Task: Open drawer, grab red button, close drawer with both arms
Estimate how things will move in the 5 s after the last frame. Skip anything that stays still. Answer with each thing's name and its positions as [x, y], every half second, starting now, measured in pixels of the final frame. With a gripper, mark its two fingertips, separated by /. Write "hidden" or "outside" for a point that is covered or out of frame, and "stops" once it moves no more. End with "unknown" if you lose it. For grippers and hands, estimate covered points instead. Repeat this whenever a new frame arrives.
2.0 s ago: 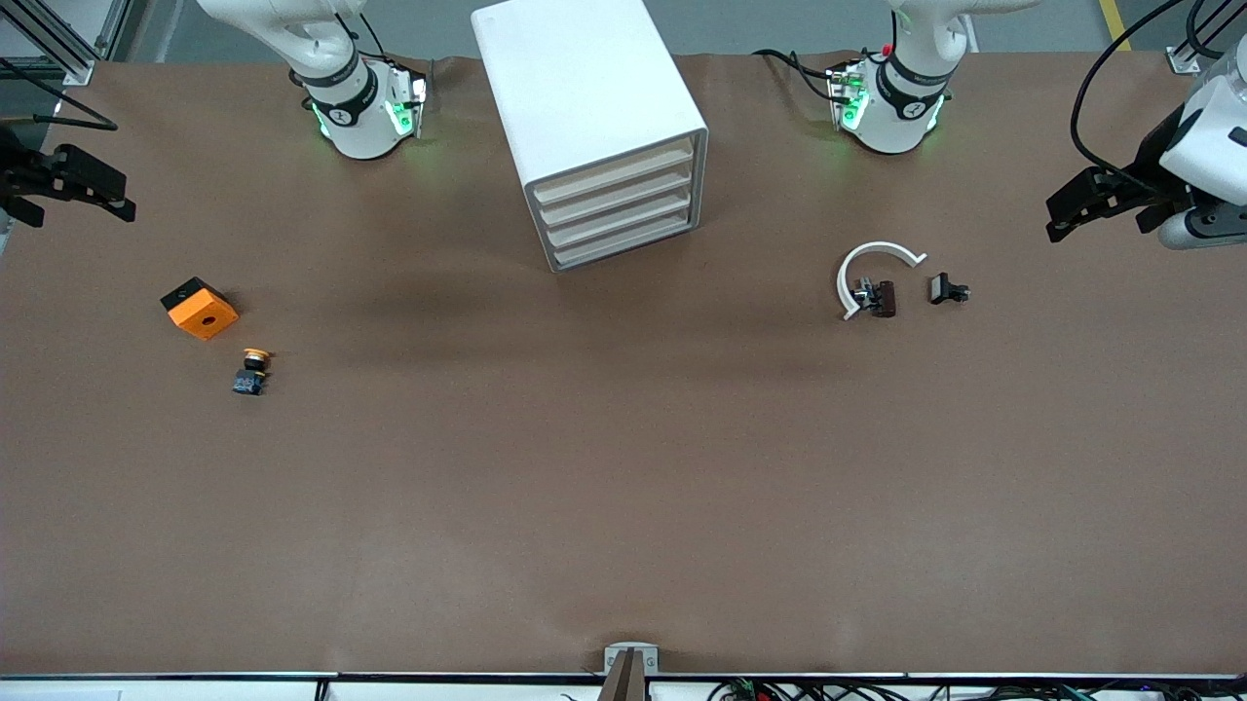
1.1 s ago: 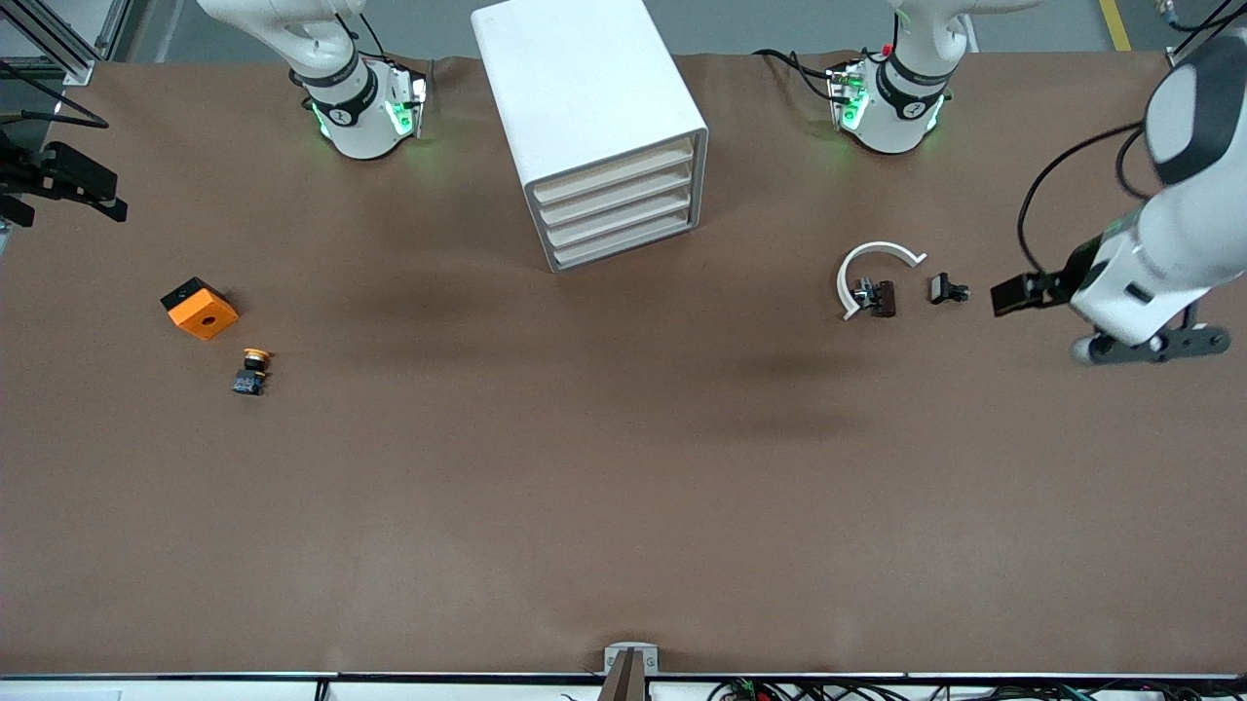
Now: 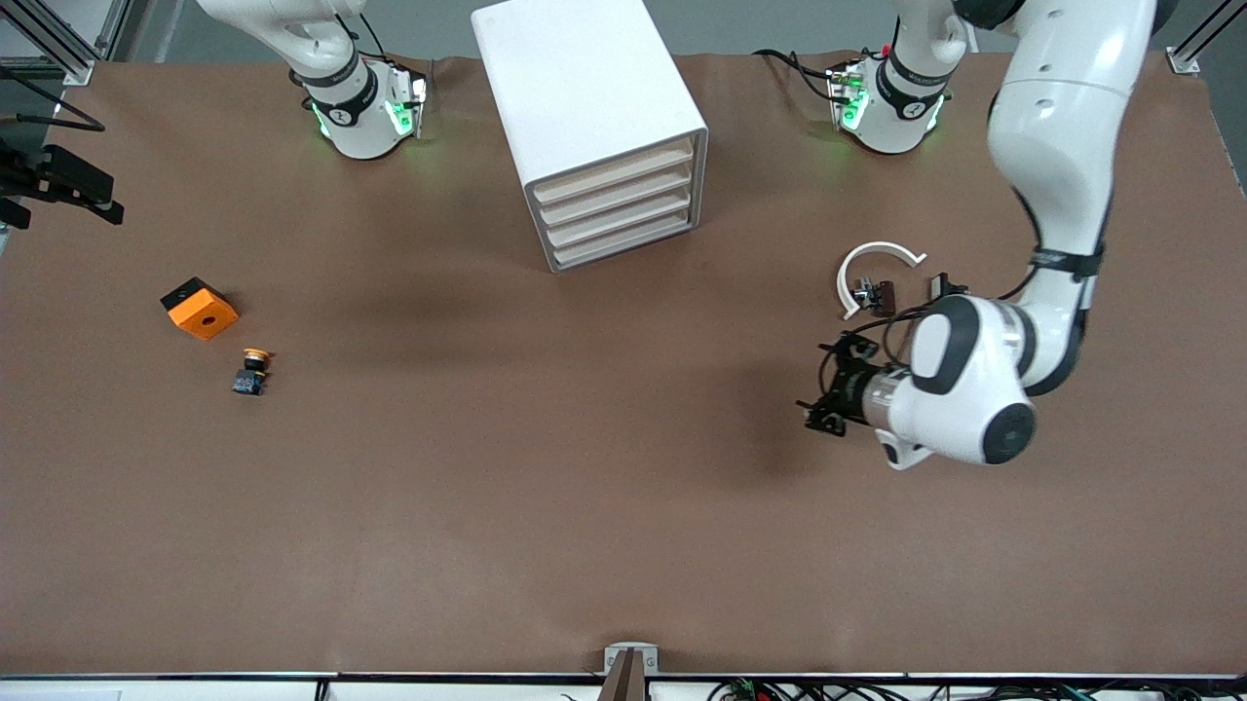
white drawer: [598, 128] [598, 128] [598, 128] [598, 128] [598, 128] [598, 128] [604, 144] [616, 176] [629, 206] [631, 220] [631, 222]
red button with black base: hidden hidden hidden hidden hidden hidden hidden [623, 193] [635, 214] [637, 228] [637, 230]
robot's left gripper: [801, 401]/[821, 349] [710, 353]/[719, 303] [658, 307]/[662, 264] [636, 264]/[634, 228] [615, 220]/[612, 198] [612, 204]/[611, 198] [613, 206]/[612, 200] [631, 238]/[630, 232] [648, 269]/[647, 263] [661, 293]/[659, 278] [690, 331]/[689, 286]
robot's right gripper: [31, 220]/[118, 216] [31, 220]/[118, 216] [31, 220]/[118, 216] [31, 220]/[118, 216] [31, 220]/[118, 216] [32, 221]/[119, 216] [48, 230]/[134, 224] [67, 235]/[152, 228] [244, 190]/[322, 207] [453, 155]/[509, 197] [549, 204]/[585, 252]

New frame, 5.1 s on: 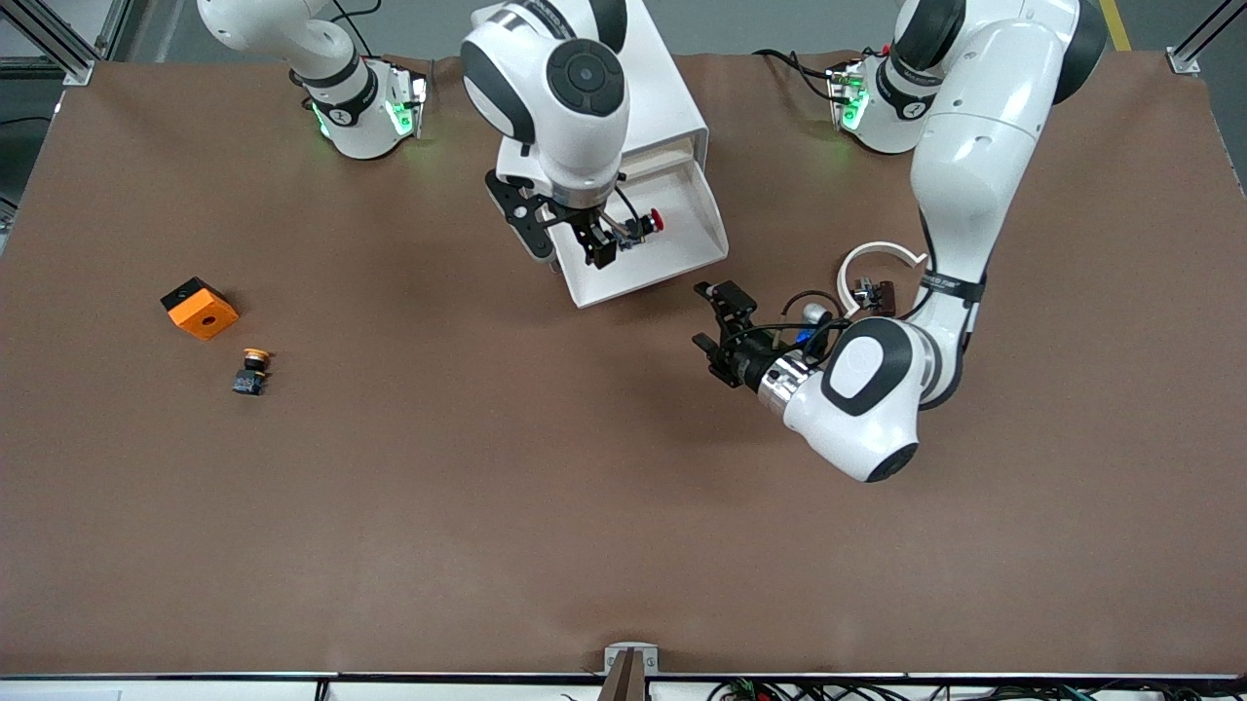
white drawer: [631, 222] [631, 222] [631, 222] [631, 222] [631, 222] [631, 222] [631, 222] [631, 222] [625, 205] [609, 160] [601, 138]
red button with black base: [637, 230] [637, 230] [637, 230] [637, 230] [637, 230] hidden hidden [415, 255] [332, 309] [304, 358] [294, 378]
robot's left gripper: [697, 334]/[699, 287] [785, 358]/[807, 302] [867, 366]/[910, 318] [930, 403]/[984, 367] [928, 413]/[988, 389] [832, 385]/[889, 374] [779, 349]/[837, 345] [712, 319]/[765, 311] [675, 281]/[726, 270] [653, 244]/[704, 234] [635, 212]/[685, 203]
robot's right gripper: [556, 210]/[590, 258] [581, 221]/[609, 271] [606, 200]/[634, 248] [613, 206]/[640, 251] [623, 223]/[636, 243] [612, 230]/[624, 251] [522, 227]/[542, 247] [382, 256]/[410, 266] [299, 330]/[323, 333] [289, 369]/[312, 372] [275, 384]/[298, 387]

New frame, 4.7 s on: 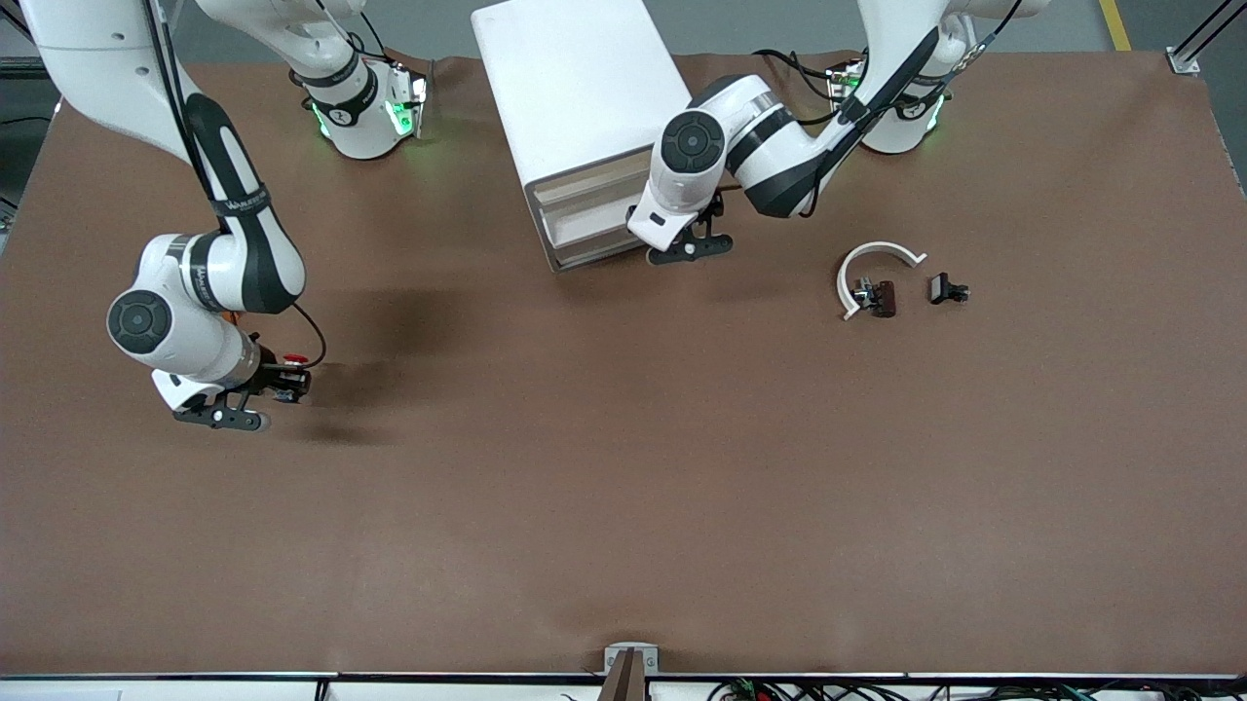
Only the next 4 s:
robot's left gripper: [645, 229]/[695, 219] [633, 209]/[682, 200] [640, 233]/[689, 220] [749, 348]/[799, 324] [941, 420]/[989, 392] [1061, 416]/[1118, 388] [1108, 315]/[1190, 296] [1079, 230]/[1164, 220] [1051, 197]/[1135, 192]
robot's right gripper: [277, 384]/[300, 387] [279, 384]/[301, 387] [283, 384]/[305, 387] [265, 379]/[312, 386] [238, 358]/[293, 365] [200, 302]/[261, 311] [123, 247]/[194, 254] [54, 232]/[135, 237] [24, 218]/[109, 224]

